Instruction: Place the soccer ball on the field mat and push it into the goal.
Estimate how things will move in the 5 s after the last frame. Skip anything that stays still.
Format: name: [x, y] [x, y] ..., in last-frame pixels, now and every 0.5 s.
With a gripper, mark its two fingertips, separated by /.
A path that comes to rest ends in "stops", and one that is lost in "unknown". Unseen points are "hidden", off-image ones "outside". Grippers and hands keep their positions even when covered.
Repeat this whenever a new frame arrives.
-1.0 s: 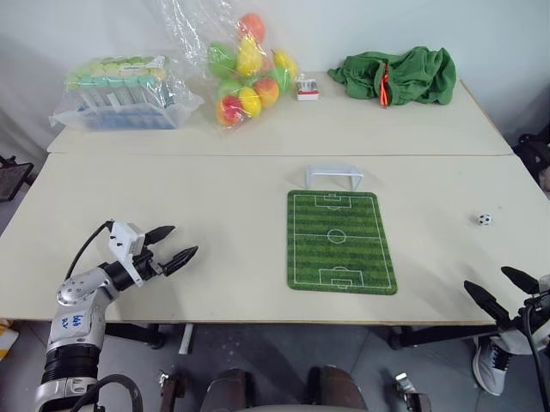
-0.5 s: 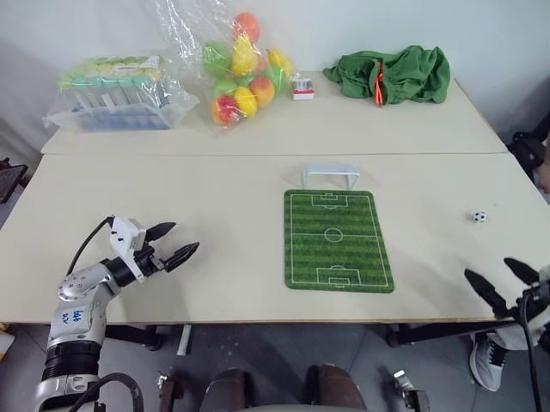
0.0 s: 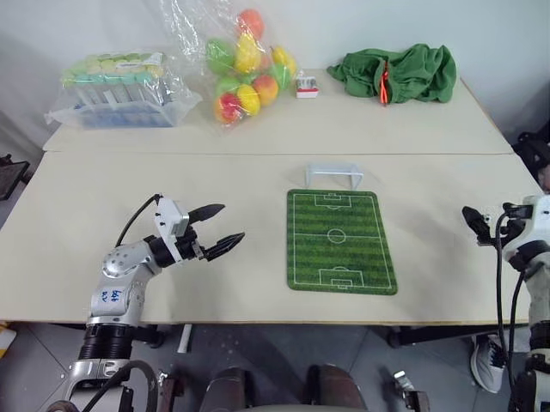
small black-and-white soccer ball: [486, 218] [478, 215] [478, 215] [425, 236] [373, 257] [333, 274] [335, 270] [338, 267] hidden hidden [331, 207]
left gripper: [225, 206]/[245, 233] [226, 220]/[247, 247] [229, 215]/[250, 244] [232, 227]/[249, 258] [234, 238]/[248, 273] [236, 247]/[247, 283] [237, 246]/[248, 282] [238, 244]/[248, 281] [239, 242]/[250, 279] [236, 239]/[246, 277] [232, 227]/[242, 265]
right gripper: [463, 207]/[504, 204] [455, 215]/[492, 212] [464, 215]/[480, 211] [415, 238]/[426, 231] [366, 262]/[372, 251] [327, 282]/[329, 267] [328, 277]/[329, 262] [329, 272]/[329, 257] [327, 271]/[324, 264] [331, 249]/[331, 243] [346, 214]/[347, 209]

